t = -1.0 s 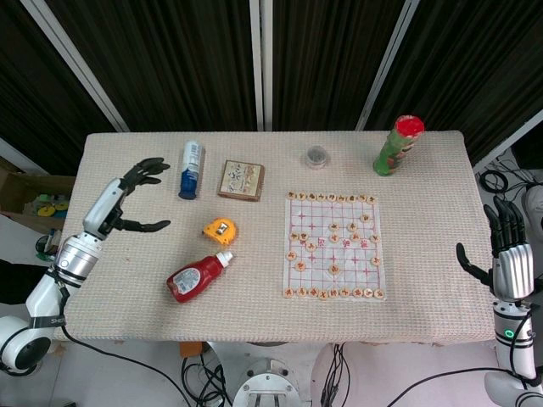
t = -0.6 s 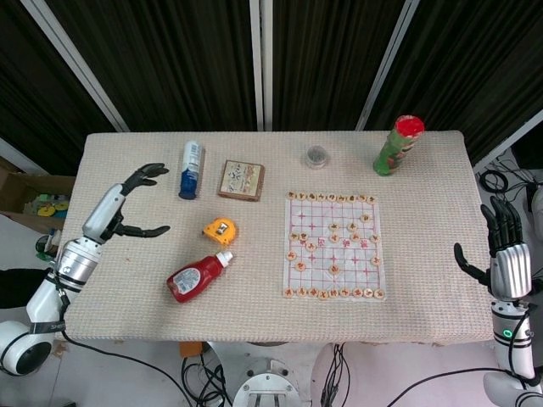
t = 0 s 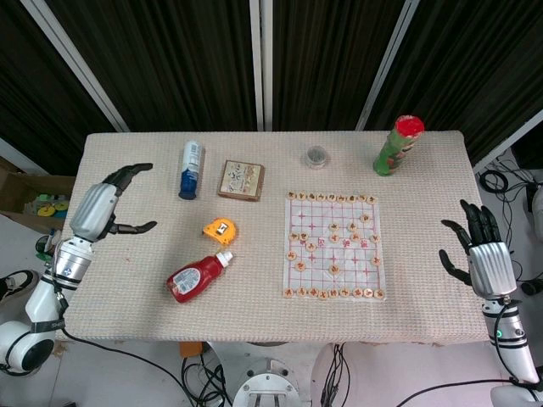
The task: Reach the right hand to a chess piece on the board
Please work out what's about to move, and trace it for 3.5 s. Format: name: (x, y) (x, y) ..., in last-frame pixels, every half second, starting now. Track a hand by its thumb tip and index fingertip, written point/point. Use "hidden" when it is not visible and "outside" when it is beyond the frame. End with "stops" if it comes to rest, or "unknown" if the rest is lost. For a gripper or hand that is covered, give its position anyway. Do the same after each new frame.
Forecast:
round wooden chess piece: (376, 261) (376, 261) (376, 261) (376, 261) (378, 260) (378, 251) stops
left robot hand: (156, 223)/(152, 166) (115, 237)/(117, 188) (98, 259)/(96, 212) (97, 270)/(95, 223) stops
right robot hand: (441, 251)/(442, 221) (417, 276)/(409, 247) (390, 273)/(384, 249) (377, 269)/(372, 250) (375, 266)/(373, 254) (376, 257)/(374, 246) (373, 255)/(372, 244) (374, 254)/(370, 236)

